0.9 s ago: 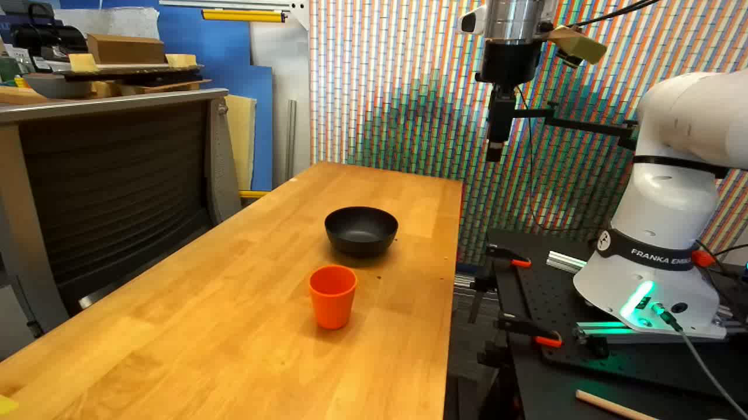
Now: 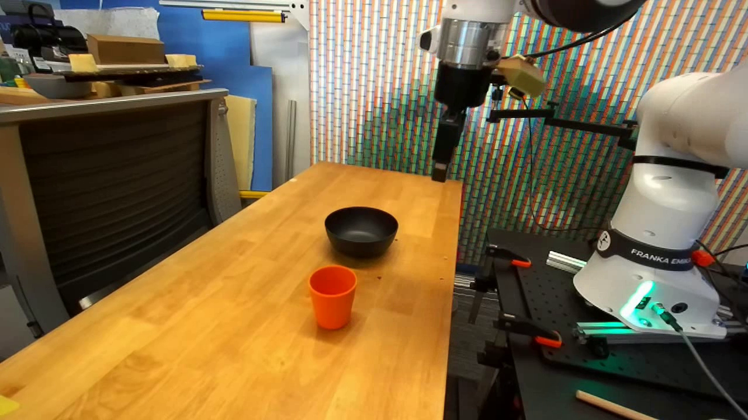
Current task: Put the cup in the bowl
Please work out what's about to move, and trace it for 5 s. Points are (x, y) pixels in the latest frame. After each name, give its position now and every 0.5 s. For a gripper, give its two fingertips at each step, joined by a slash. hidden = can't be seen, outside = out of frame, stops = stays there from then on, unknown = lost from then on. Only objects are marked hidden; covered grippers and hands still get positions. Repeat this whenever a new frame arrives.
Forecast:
orange cup: (333, 296) (333, 296) (330, 294) (326, 291) (324, 288) (339, 251) (364, 199) (360, 213) (355, 223) stops
gripper: (447, 157)/(439, 179) (386, 199)/(372, 225) (343, 240)/(326, 268) (336, 269)/(315, 294) (335, 287)/(327, 295) (348, 240)/(347, 241) (383, 182)/(381, 183) (381, 199)/(380, 199) (366, 222)/(362, 224) (361, 204)/(341, 213) (396, 144)/(370, 156)

